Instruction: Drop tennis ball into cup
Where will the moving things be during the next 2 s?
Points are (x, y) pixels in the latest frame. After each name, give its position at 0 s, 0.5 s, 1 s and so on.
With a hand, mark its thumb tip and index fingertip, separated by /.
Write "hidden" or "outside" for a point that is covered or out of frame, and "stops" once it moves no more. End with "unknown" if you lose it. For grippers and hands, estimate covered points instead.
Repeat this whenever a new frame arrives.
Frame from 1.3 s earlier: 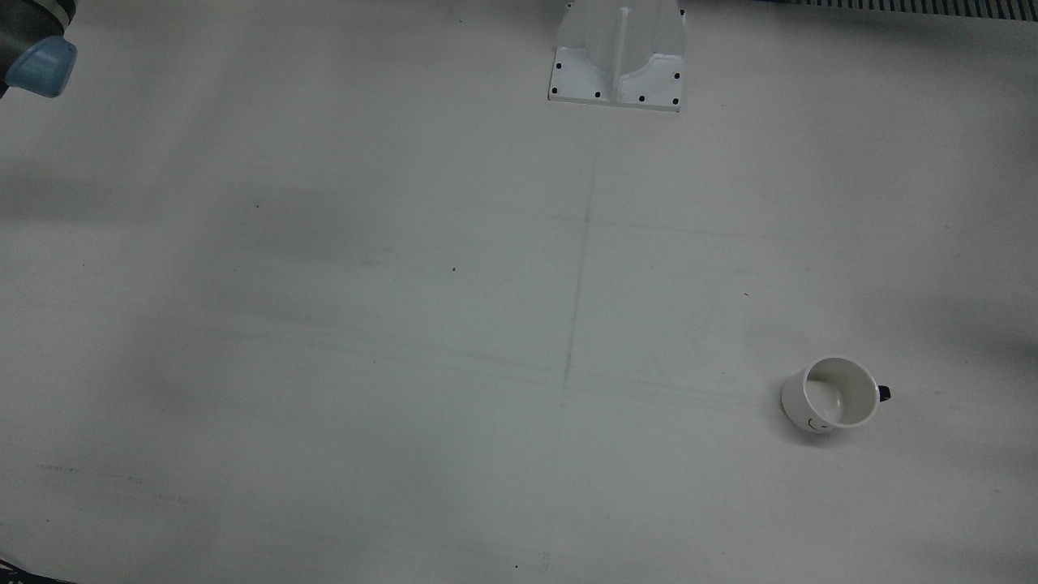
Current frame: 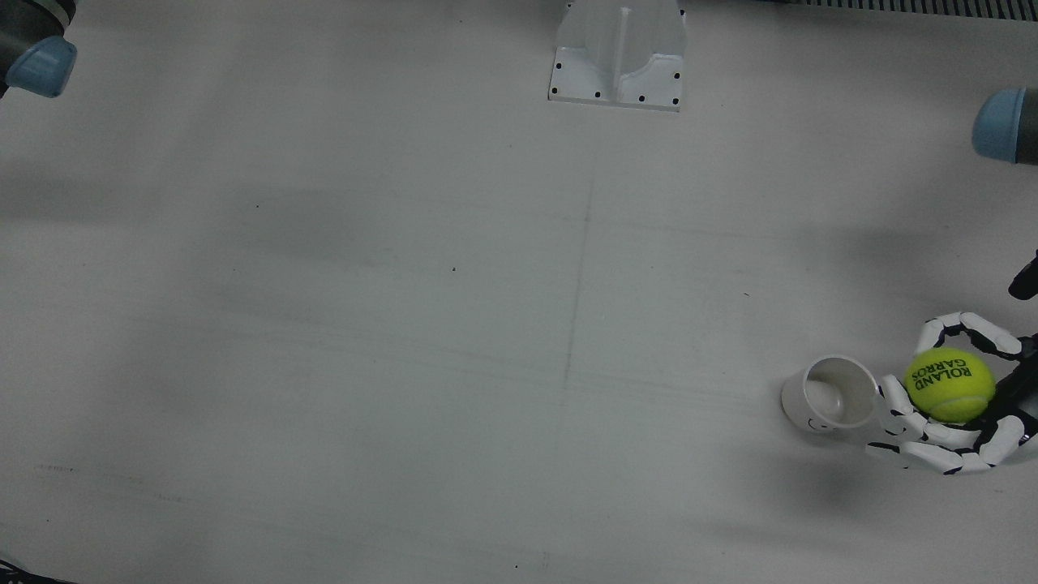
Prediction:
yellow-green tennis ball: (949, 386) (900, 390) (852, 395) (834, 399) (830, 402)
white and black robot hand: (920, 350)/(887, 380) (894, 343)/(857, 388) (869, 335)/(827, 396) outside outside

